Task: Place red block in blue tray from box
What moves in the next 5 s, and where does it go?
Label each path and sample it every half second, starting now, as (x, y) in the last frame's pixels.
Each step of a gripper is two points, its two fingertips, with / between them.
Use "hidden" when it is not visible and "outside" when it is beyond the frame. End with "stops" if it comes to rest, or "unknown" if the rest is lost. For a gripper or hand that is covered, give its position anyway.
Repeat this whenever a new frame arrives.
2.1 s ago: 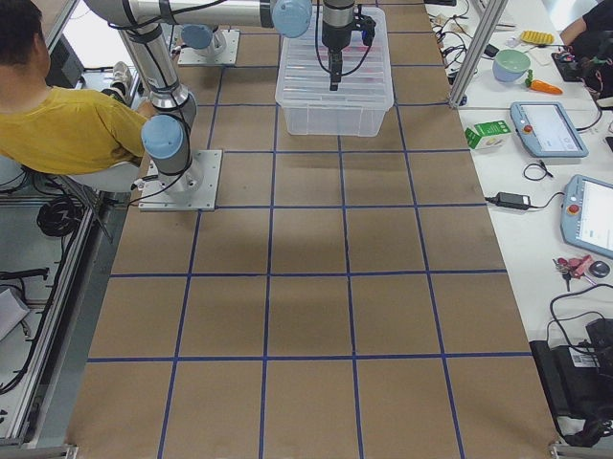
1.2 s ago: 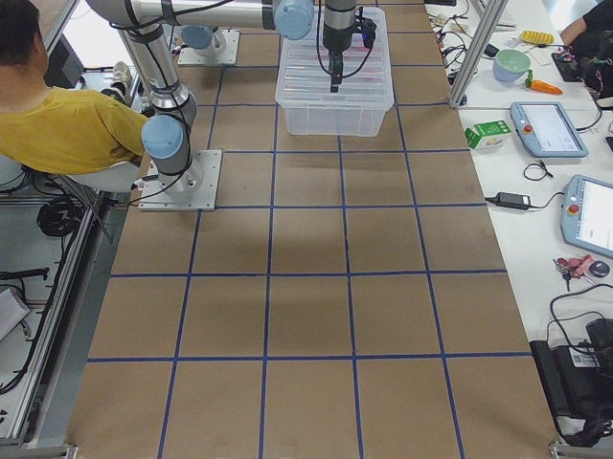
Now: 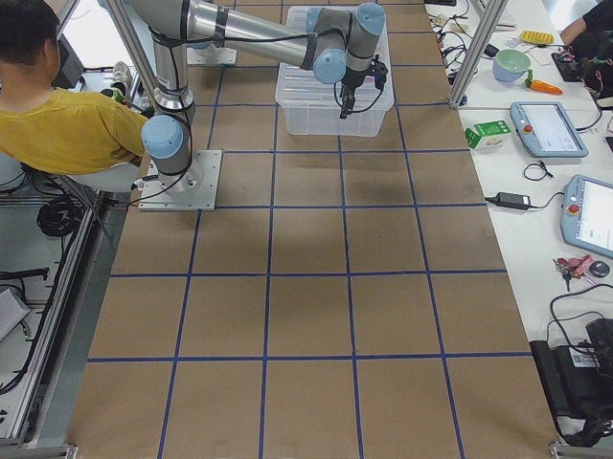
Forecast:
clear plastic box lid: (335, 55) (335, 55) (335, 56) (335, 58) (336, 62) (337, 66) (337, 72) (337, 77) (337, 81) (337, 83) (337, 86)
robot's right gripper: (342, 98)/(342, 117) (343, 100)/(343, 119) (344, 102)/(344, 121) (343, 106)/(343, 125) (343, 113)/(343, 131) (346, 118)/(345, 137) (348, 126)/(348, 146) (348, 132)/(350, 152) (348, 140)/(350, 161) stops

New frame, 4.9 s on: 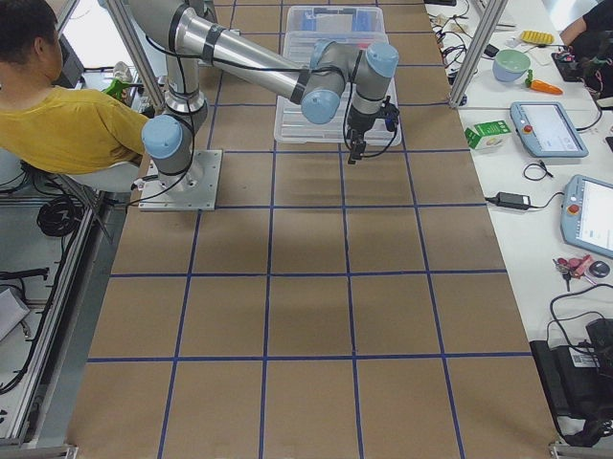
robot's left gripper: outside outside outside outside/(318, 2) (322, 12)/(321, 24) (319, 28)/(320, 40) (320, 36)/(320, 48) (321, 39)/(321, 51) (321, 41)/(320, 53) (318, 45)/(317, 57) (317, 50)/(317, 58)
robot's right gripper: (348, 142)/(351, 163) (348, 144)/(351, 165) (348, 135)/(351, 157) (335, 108)/(337, 128) (329, 93)/(329, 113) stops

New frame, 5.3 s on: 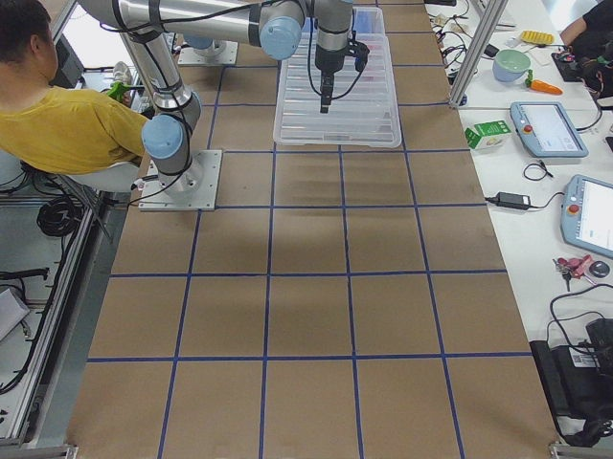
clear plastic box lid: (337, 87) (337, 87) (337, 87) (337, 87) (337, 87) (337, 86) (337, 85) (337, 80) (336, 73) (335, 65) (335, 61)
robot's left gripper: (317, 51)/(317, 56) (325, 31)/(325, 36) outside/(328, 3) outside outside/(335, 0) (334, 14)/(334, 17) (334, 14)/(333, 19) outside/(333, 7) outside outside outside
robot's right gripper: (325, 94)/(324, 113) (325, 93)/(324, 112) (327, 96)/(326, 116) (336, 128)/(334, 150) (340, 145)/(340, 167) (339, 152)/(338, 174) (339, 150)/(338, 172) (339, 141)/(340, 163) (339, 129)/(342, 151) (337, 120)/(341, 141) (334, 113)/(340, 133)

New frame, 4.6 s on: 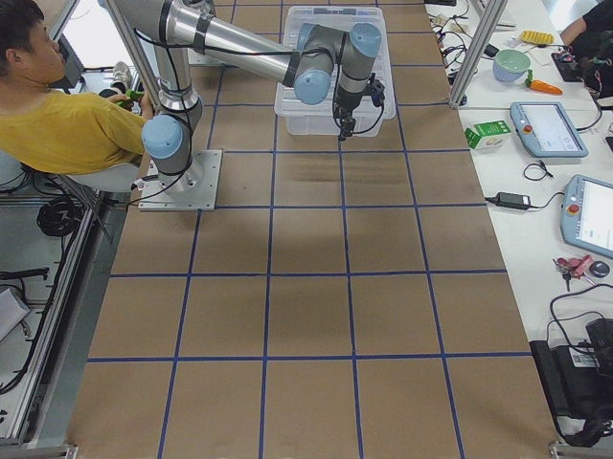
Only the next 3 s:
robot's right gripper: (336, 119)/(341, 140) (334, 111)/(340, 131) (333, 108)/(339, 128) (337, 105)/(344, 124) (337, 85)/(343, 104) (328, 76)/(332, 96) (324, 74)/(328, 93)

